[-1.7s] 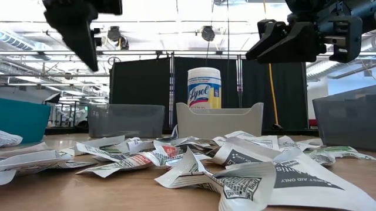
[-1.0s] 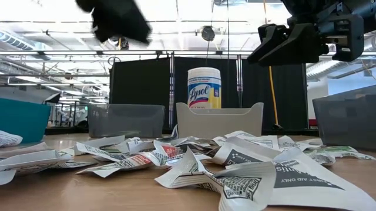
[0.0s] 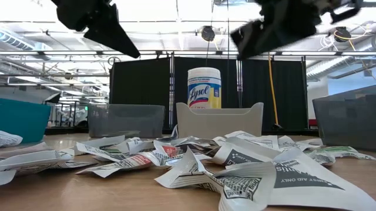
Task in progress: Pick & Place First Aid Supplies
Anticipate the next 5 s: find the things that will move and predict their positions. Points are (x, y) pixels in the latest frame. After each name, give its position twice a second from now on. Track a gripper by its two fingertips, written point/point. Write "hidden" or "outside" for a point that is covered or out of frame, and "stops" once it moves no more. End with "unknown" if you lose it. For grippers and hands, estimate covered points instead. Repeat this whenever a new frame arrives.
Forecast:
white wipe packet: (254, 141) (254, 141) (254, 141) (254, 141) (256, 142) (257, 142) (259, 145) (261, 145) (262, 145) (261, 130) (253, 95)
crumpled white and gray packet: (298, 145) (298, 145) (298, 145) (298, 145) (300, 145) (303, 144) stops
robot's left gripper: (139, 54)/(140, 56) (116, 66)/(119, 69) (116, 45)/(119, 48) (122, 54)/(124, 57) (122, 55)/(125, 58) stops
robot's right gripper: (254, 61)/(240, 67) (242, 85)/(223, 91) (226, 102)/(213, 105) (245, 120)/(236, 122) (258, 143)/(250, 145) (259, 144)/(250, 146) (267, 153)/(258, 154) (259, 149)/(254, 150) (257, 149)/(256, 149) (251, 129)/(251, 129) (243, 94)/(243, 94)

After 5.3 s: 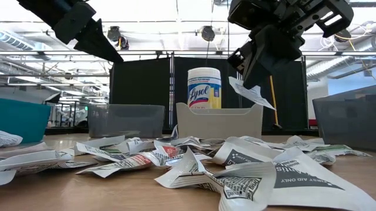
white wipe packet: (251, 93) (250, 94) (283, 85) (316, 77) (336, 72) hidden hidden hidden (352, 140) stops
robot's left gripper: (122, 59)/(124, 61) (122, 59)/(124, 61) (122, 59)/(124, 61) (122, 59)/(125, 60) (121, 61)/(124, 61) (121, 61)/(124, 61) (127, 59)/(132, 60) (131, 66)/(135, 67) (131, 66)/(135, 67) (133, 70)/(137, 70) (130, 72)/(133, 73)
robot's right gripper: (242, 94)/(242, 94) (241, 94)/(241, 94) (255, 83)/(255, 83) (310, 69)/(310, 69) (350, 92)/(350, 92) (366, 102)/(366, 102) (362, 102)/(362, 102) (357, 101)/(356, 101) (361, 100)/(351, 101) (321, 52)/(307, 59) (296, 91)/(283, 100)

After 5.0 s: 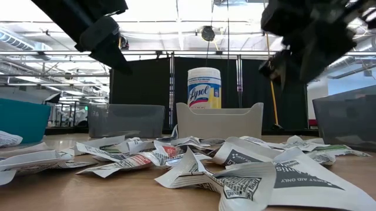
crumpled white and gray packet: (304, 144) (304, 144) (304, 144) (304, 144) (307, 145) (310, 144) (310, 142) (293, 136) (264, 128) (259, 134) (260, 135)
white first aid packet: (288, 147) (288, 147) (288, 147) (288, 147) (289, 147) (293, 139) (296, 135) (278, 127) (248, 115) (239, 134) (239, 139)
robot's right gripper: (296, 91)/(283, 100) (291, 130)/(280, 134) (290, 134)/(279, 137) (292, 144)/(283, 146) (295, 147)/(287, 149) (297, 151)/(291, 152) (291, 150)/(291, 150) (278, 104)/(278, 104) (235, 114)/(235, 114) (240, 124)/(237, 127) (256, 132)/(249, 136)

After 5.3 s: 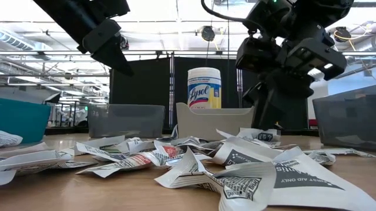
crumpled white and gray packet: (260, 135) (260, 136) (259, 137) (255, 127) (244, 91) (233, 93) hidden hidden hidden hidden hidden
robot's left gripper: (132, 73)/(135, 74) (132, 73)/(135, 74) (132, 73)/(135, 74) (132, 73)/(135, 74) (132, 73)/(135, 74) (133, 71)/(137, 73) (134, 71)/(137, 72) (134, 71)/(137, 72) (136, 69)/(139, 71) (145, 70)/(149, 69) (151, 76)/(154, 70)
robot's right gripper: (258, 135)/(252, 138) (259, 137)/(256, 139) (260, 143)/(259, 144) (257, 136)/(257, 136) (242, 87)/(242, 87) (234, 97)/(234, 97) (234, 119)/(234, 119) (233, 118)/(233, 119) (234, 78)/(231, 79) (270, 66)/(265, 66) (294, 43)/(286, 43)

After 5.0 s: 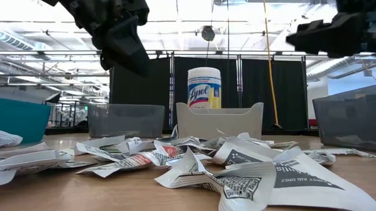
blue and white packet: (170, 136) (170, 136) (170, 136) (170, 136) (170, 136) (170, 136) (170, 136) (170, 136) (172, 138) (183, 127) (223, 77)
robot's left gripper: (151, 76)/(154, 70) (180, 86)/(183, 82) (182, 85)/(184, 83) (168, 110)/(172, 109) (173, 105)/(179, 105) (173, 108)/(181, 108) (172, 128)/(178, 130) (174, 128)/(179, 128) (172, 136)/(176, 137) (175, 134)/(175, 134) (219, 76)/(219, 76)
robot's right gripper: (294, 43)/(286, 43) (307, 50)/(297, 49) (309, 38)/(301, 37) (300, 49)/(293, 48) (307, 54)/(298, 53) stops

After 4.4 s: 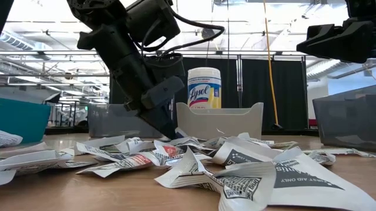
blue and white packet: (176, 137) (215, 87) (236, 119) (236, 129) (236, 129) (236, 129) (237, 129) (238, 130) (251, 116) (284, 86) (340, 81)
robot's left gripper: (174, 136)/(174, 136) (203, 93)/(203, 93) (236, 77)/(238, 70) (196, 86)/(200, 82) (149, 93)/(149, 96) (127, 65)/(125, 63) (126, 59)/(124, 56) (126, 60)/(123, 58) (125, 61)/(123, 59) stops
robot's right gripper: (306, 54)/(298, 53) (306, 53)/(298, 52) (306, 51)/(297, 51) (311, 21)/(298, 24) (259, 67)/(247, 69) (235, 108)/(224, 111) (244, 128)/(233, 130) (241, 131)/(237, 132) (237, 119)/(237, 119) (280, 83)/(280, 83) (348, 77)/(348, 77)

